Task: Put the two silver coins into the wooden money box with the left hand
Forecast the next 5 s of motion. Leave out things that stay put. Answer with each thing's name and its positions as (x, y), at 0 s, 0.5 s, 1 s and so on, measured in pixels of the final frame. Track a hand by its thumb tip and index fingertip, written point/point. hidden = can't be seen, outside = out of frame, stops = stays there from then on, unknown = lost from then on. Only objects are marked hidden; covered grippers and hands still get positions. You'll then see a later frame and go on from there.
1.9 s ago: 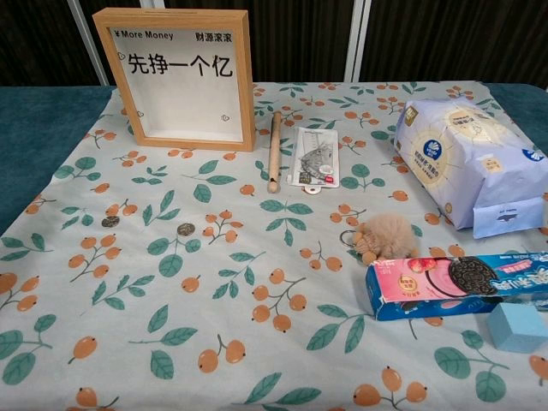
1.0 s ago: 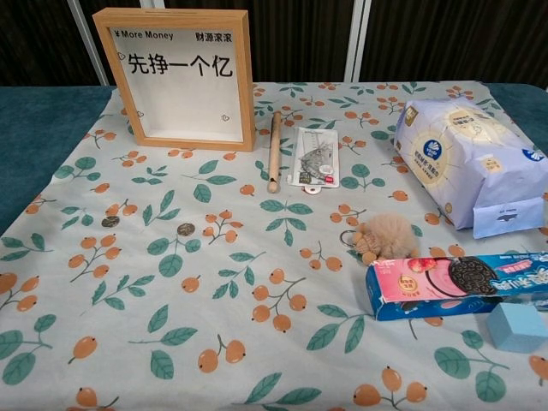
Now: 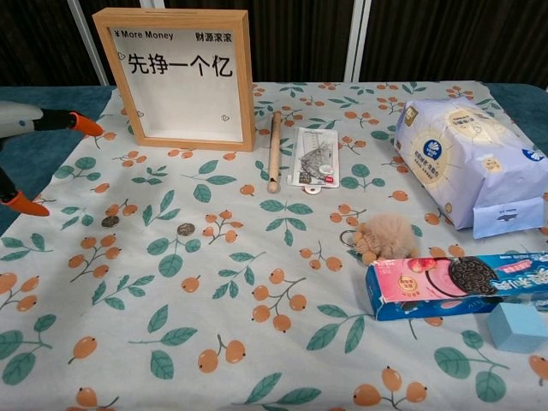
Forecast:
five-fingered robot hand: (47, 213)/(101, 133) (76, 216)/(119, 151) (90, 221)/(129, 162) (100, 226)/(136, 168) (106, 226)/(140, 169) (104, 226)/(138, 170) (104, 223)/(137, 166) (107, 225)/(139, 171) (109, 227)/(135, 183) (110, 228)/(123, 201) (111, 228)/(116, 211)

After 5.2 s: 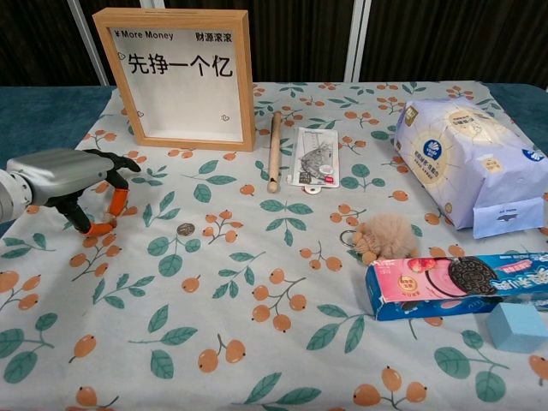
silver coin: (110, 220) (104, 214) (96, 157) (88, 82) hidden hidden hidden hidden (180, 4) stops
five-fingered robot hand: (111, 228)/(114, 214) (108, 218)/(107, 212) (101, 163)/(99, 156) (93, 91)/(91, 82) outside outside outside (174, 4)/(176, 1) (178, 9)/(181, 3) stops

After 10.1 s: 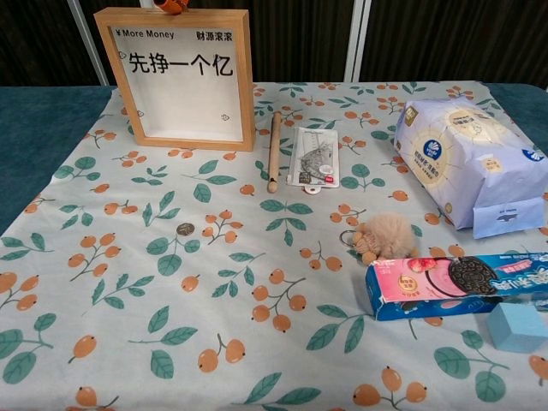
silver coin: (183, 9) (214, 129) (218, 135) stops
five-fingered robot hand: (180, 12)/(184, 4) (179, 10)/(184, 3) outside (128, 139)/(140, 112) (176, 217)/(190, 189) (186, 225)/(203, 193) (185, 227)/(203, 194) (184, 230)/(201, 199) (182, 231)/(200, 201) stops

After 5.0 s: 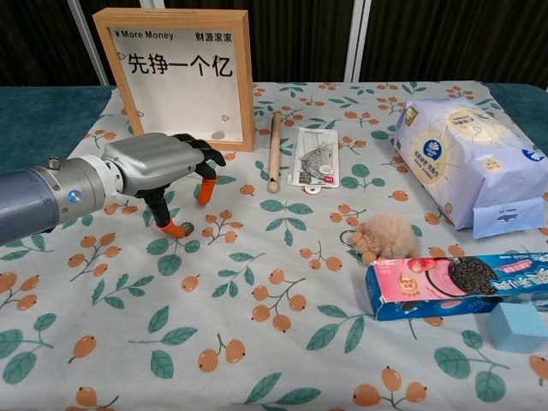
silver coin: (186, 229) (186, 228) (186, 226) (186, 225) (187, 224) (183, 226) (179, 198) (176, 164) (164, 3) hidden hidden
five-fingered robot hand: (184, 235)/(202, 204) (184, 234)/(199, 207) (183, 232)/(191, 215) (182, 231)/(188, 217) (183, 229)/(188, 219) (185, 229)/(186, 223) (184, 202)/(184, 197) (181, 170)/(181, 164) (167, 12)/(169, 4) outside outside

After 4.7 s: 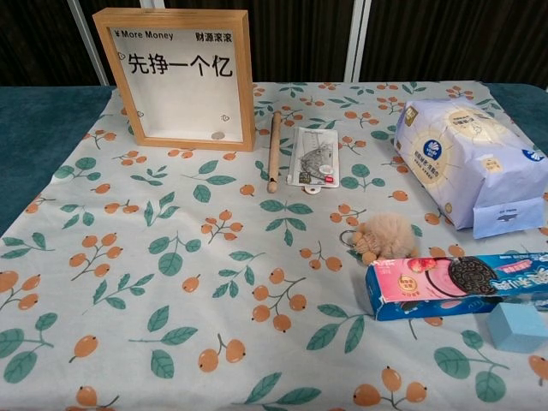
silver coin: hidden hidden hidden hidden (185, 3) (185, 2) hidden (171, 3) stops

